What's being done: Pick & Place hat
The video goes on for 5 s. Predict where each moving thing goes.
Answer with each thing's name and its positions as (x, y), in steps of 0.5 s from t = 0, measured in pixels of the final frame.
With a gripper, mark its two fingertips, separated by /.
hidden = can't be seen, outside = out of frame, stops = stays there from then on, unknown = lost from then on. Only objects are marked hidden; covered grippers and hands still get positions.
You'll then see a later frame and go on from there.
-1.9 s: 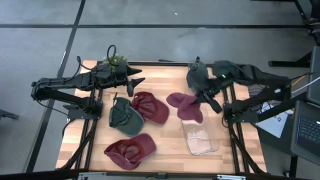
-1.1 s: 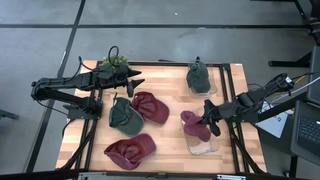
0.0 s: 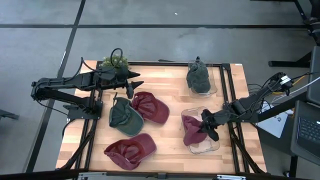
maroon baseball cap: (150, 107) (150, 107) (150, 107) (150, 107) (150, 107) (150, 107) (150, 108) (152, 105) (151, 92) (148, 74) (146, 66)
robot's left gripper: (140, 75)/(144, 82) (140, 76)/(143, 82) (140, 78)/(143, 85) (141, 84)/(143, 91) (141, 85)/(143, 91) (141, 85)/(143, 91) (140, 85)/(142, 92) (140, 85)/(142, 92) (140, 84)/(141, 91) (132, 68)/(134, 76) (129, 59)/(131, 67)
robot's right gripper: (198, 132)/(197, 131) (198, 135)/(197, 129) (190, 113)/(191, 105) (174, 102)/(176, 96) (167, 106)/(169, 101) (162, 104)/(165, 100) (162, 109)/(164, 106) (164, 106)/(164, 106) (170, 78)/(170, 78) (169, 57)/(169, 57) (170, 50)/(170, 49)

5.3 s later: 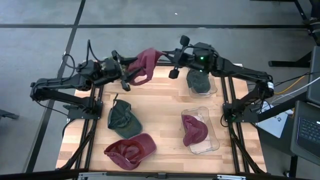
maroon baseball cap: (145, 64) (142, 64) (142, 63) (142, 64) (143, 71) (144, 73) (146, 73) (144, 69) (142, 65) (138, 71) (141, 81)
robot's left gripper: (138, 58)/(141, 67) (133, 59)/(138, 66) (129, 62)/(133, 69) (121, 66)/(123, 74) (126, 62)/(131, 71) (136, 71)/(139, 83) (138, 69)/(142, 78) (135, 60)/(136, 61) (126, 48)/(126, 48) (129, 53)/(130, 54) (145, 74)/(145, 75)
robot's right gripper: (162, 53)/(162, 52) (164, 50)/(165, 49) (166, 48)/(166, 48) (164, 52)/(164, 51) (164, 54)/(164, 53) (164, 57)/(164, 56) (163, 58)/(163, 57) (163, 58)/(163, 58) (162, 60)/(163, 59) (163, 71)/(164, 63) (162, 80)/(161, 70)

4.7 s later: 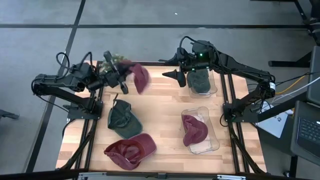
maroon baseball cap: (137, 75) (145, 84) (153, 93) (153, 93) (153, 92) (154, 91) (155, 80) (156, 75) (156, 76) (155, 81) (149, 89)
robot's left gripper: (137, 64)/(137, 65) (152, 78)/(152, 79) (155, 79)/(155, 80) (155, 78)/(155, 78) (155, 76)/(155, 78) (150, 74)/(151, 77) (135, 65)/(138, 68) (144, 72)/(147, 72) (152, 72)/(155, 72) (156, 76)/(158, 76) (149, 77)/(149, 77)
robot's right gripper: (163, 74)/(163, 65) (163, 87)/(160, 78) (158, 91)/(155, 81) (154, 94)/(150, 84) (152, 90)/(152, 88) (154, 89)/(153, 89) (158, 79)/(158, 78) (158, 76)/(158, 75) (158, 77)/(158, 76) (158, 79)/(158, 78) (157, 89)/(158, 83)

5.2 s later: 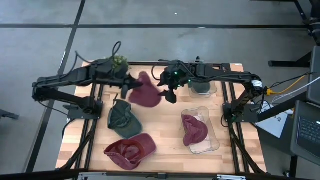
maroon baseball cap: (145, 91) (146, 83) (145, 91) (146, 94) (147, 95) (149, 96) (159, 95) (165, 95) stops
robot's left gripper: (143, 84)/(143, 84) (142, 83)/(142, 83) (145, 83)/(145, 83) (148, 86)/(148, 86) (149, 86)/(149, 86) (150, 87)/(150, 87) (160, 86)/(160, 86) (164, 84)/(165, 84) (165, 86)/(165, 86) stops
robot's right gripper: (158, 94)/(158, 86) (154, 95)/(154, 84) (154, 94)/(154, 83) (160, 95)/(160, 85) (169, 98)/(169, 88) (180, 103)/(178, 93) (192, 103)/(189, 92) (191, 105)/(189, 95) (178, 96)/(177, 85) (166, 94)/(166, 84) (167, 92)/(167, 90)

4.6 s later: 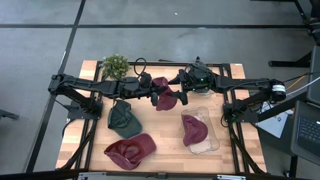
maroon baseball cap: (194, 130) (194, 130) (194, 130) (194, 130) (194, 130) (194, 130) (192, 131) (190, 133) (187, 134) stops
maroon baseball cap: (164, 93) (165, 95) (170, 96) (187, 97) (206, 106) (204, 116) (199, 122) (196, 127) (193, 131) stops
clear plastic container: (201, 130) (201, 130) (201, 130) (201, 130) (201, 130) (201, 130) (199, 131) (196, 131) stops
robot's left gripper: (167, 87)/(167, 88) (167, 87)/(167, 88) (165, 91)/(167, 94) (160, 92)/(159, 97) (158, 94)/(158, 100) (158, 95)/(158, 100) (158, 95)/(158, 100) (158, 95)/(158, 100) (158, 93)/(158, 97) stops
robot's right gripper: (166, 94)/(166, 84) (167, 91)/(167, 91) (168, 91)/(168, 90) (185, 89)/(185, 89) (204, 98)/(204, 97) (203, 110)/(203, 109) (198, 119)/(198, 118) (195, 126)/(195, 126) (197, 128)/(197, 128) (201, 123)/(201, 123) (199, 125)/(199, 125)

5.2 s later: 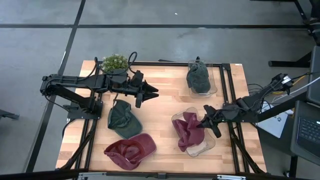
dark green baseball cap: (124, 120) (124, 120) (124, 120) (124, 120) (124, 120) (124, 120) (124, 120) (124, 120) (124, 120) (125, 120) (130, 116)
robot's left gripper: (158, 91)/(159, 95) (158, 91)/(159, 95) (158, 91)/(159, 95) (158, 92)/(158, 96) (157, 94)/(157, 98) (151, 103)/(151, 108) (134, 110)/(134, 115) (133, 112)/(132, 118) (136, 114)/(134, 119) (136, 113)/(134, 117) (135, 111)/(134, 111)
robot's right gripper: (197, 127)/(197, 126) (194, 131)/(193, 127) (191, 131)/(189, 122) (192, 120)/(192, 113) (188, 128)/(188, 127) (184, 131)/(184, 130) (183, 125)/(183, 123) (179, 126)/(179, 123) (177, 120)/(176, 116) (177, 120)/(176, 116) (175, 115)/(175, 111)

